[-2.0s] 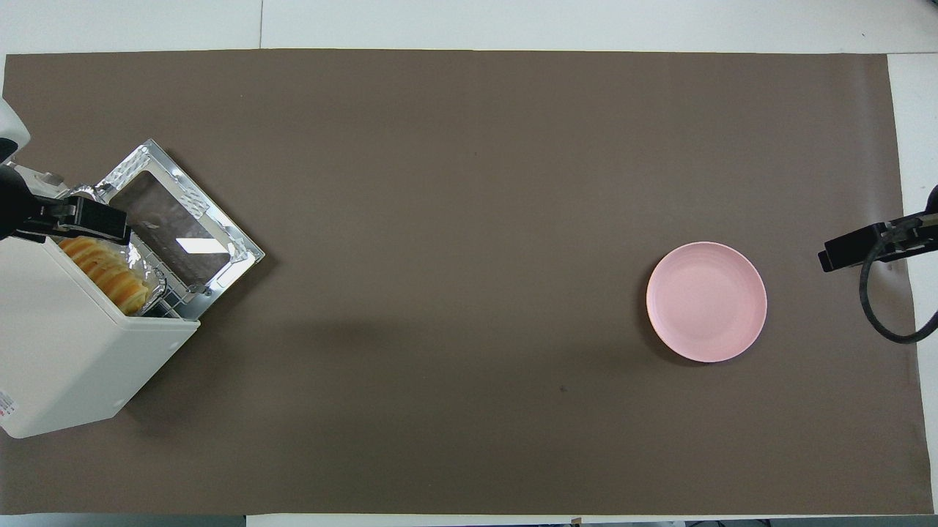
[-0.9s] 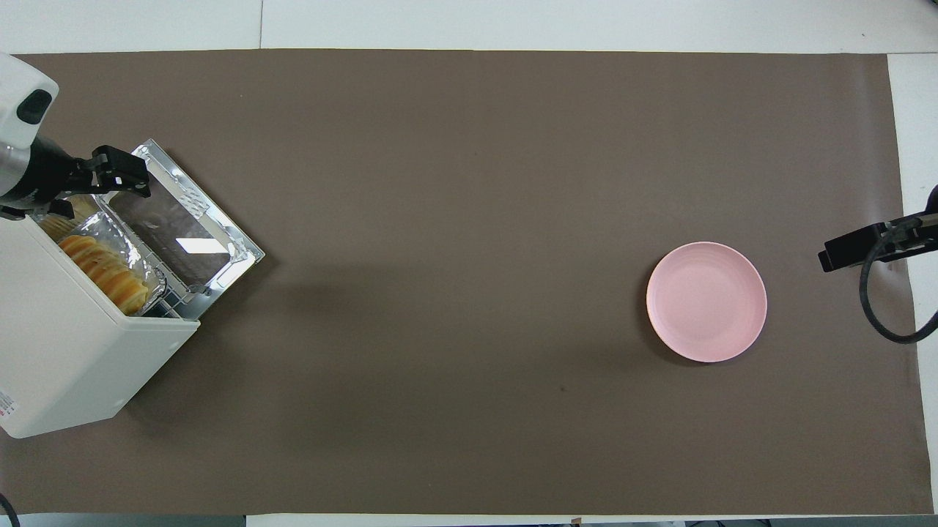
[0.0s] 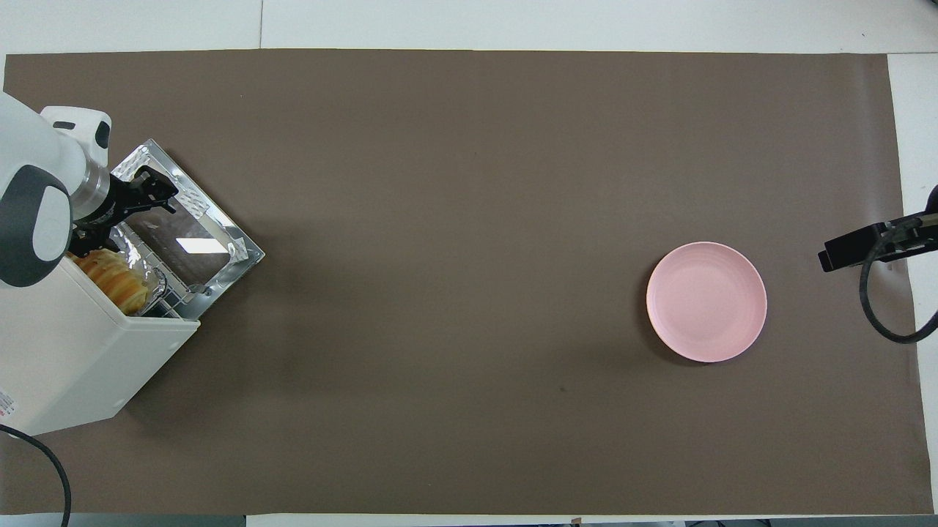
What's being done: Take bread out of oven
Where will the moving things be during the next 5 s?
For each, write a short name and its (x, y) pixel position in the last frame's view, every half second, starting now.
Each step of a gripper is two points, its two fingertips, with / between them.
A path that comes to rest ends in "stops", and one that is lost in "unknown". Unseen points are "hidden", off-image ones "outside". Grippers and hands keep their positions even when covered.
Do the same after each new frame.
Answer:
aluminium foil tray: (101, 265) (104, 265) (159, 242) (230, 213) (342, 221) (401, 248) (406, 261) stops
golden ridged bread roll: (104, 274) (107, 274) (163, 249) (235, 218) (343, 226) (398, 254) (403, 267) stops
robot's left gripper: (165, 206)/(113, 242) (182, 220)/(137, 252) (167, 236)/(163, 240) (254, 189)/(254, 189) (407, 229)/(406, 230) (441, 266)/(441, 266) (447, 267)/(426, 267) (335, 195)/(275, 211) (156, 232)/(84, 245) (118, 270)/(43, 277) (127, 267)/(51, 274)
robot's right gripper: (908, 245)/(828, 261) (908, 245)/(828, 261) (908, 245)/(828, 261) (908, 245)/(828, 261) (908, 245)/(828, 261) (908, 245)/(828, 261) (907, 246)/(828, 262) (903, 251)/(823, 268) (880, 249)/(801, 266) (663, 253)/(592, 253) (529, 260)/(471, 250)

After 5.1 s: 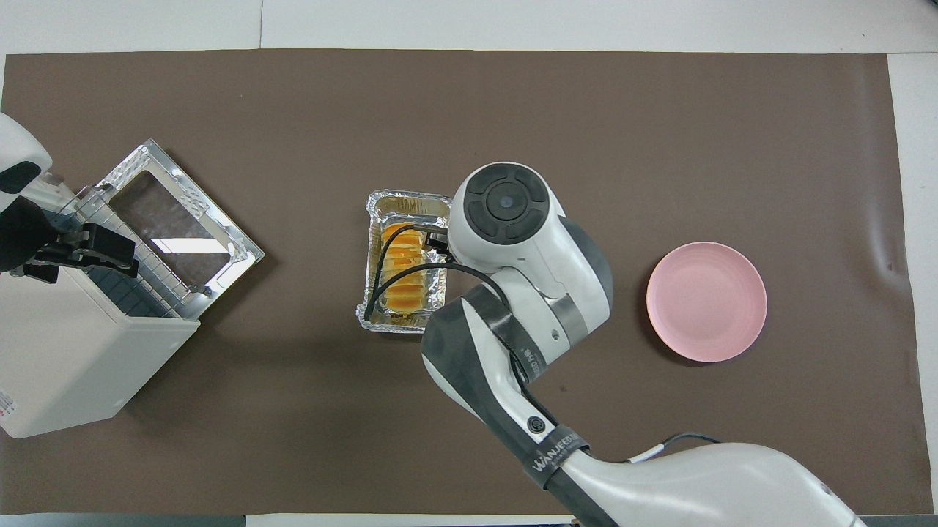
aluminium foil tray: (406, 262) (406, 262) (406, 262) (409, 260) (425, 248) (526, 186) (640, 161) (653, 159) (666, 158) (679, 157) (679, 157)
golden ridged bread roll: (403, 268) (403, 268) (403, 268) (406, 268) (422, 255) (523, 194) (631, 171) (643, 170) (655, 168) (665, 167) (665, 167)
robot's left gripper: (127, 266)/(51, 272) (119, 258)/(42, 264) stops
robot's right gripper: (504, 263)/(448, 250) (485, 259)/(434, 247) (485, 264)/(436, 253) (467, 261)/(449, 257) (464, 244)/(464, 244) (574, 173)/(573, 173) (678, 143)/(678, 143) (691, 144)/(690, 144) (708, 144)/(707, 144) (724, 144)/(690, 148) (709, 139)/(657, 149)

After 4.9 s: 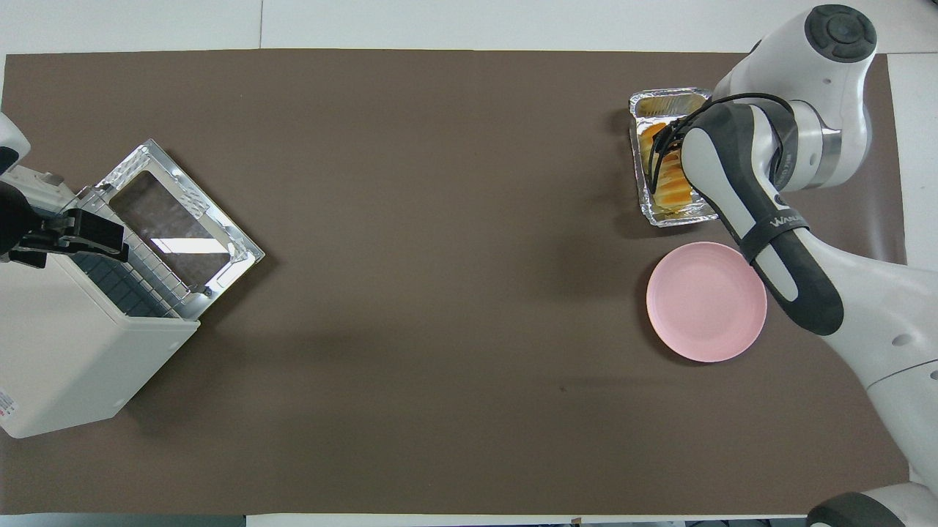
golden ridged bread roll: (665, 167) (665, 167) (670, 167) (684, 164) (706, 173) (726, 237) (711, 286) (703, 311) stops
robot's right gripper: (713, 140)/(662, 150) (701, 150)/(651, 158) (684, 155)/(658, 158) (683, 153)/(677, 153) (712, 160)/(706, 161) (729, 228)/(723, 229) (713, 290)/(707, 291) (705, 305)/(699, 305) (736, 294)/(689, 299) (804, 251)/(737, 263) (892, 264)/(815, 281)

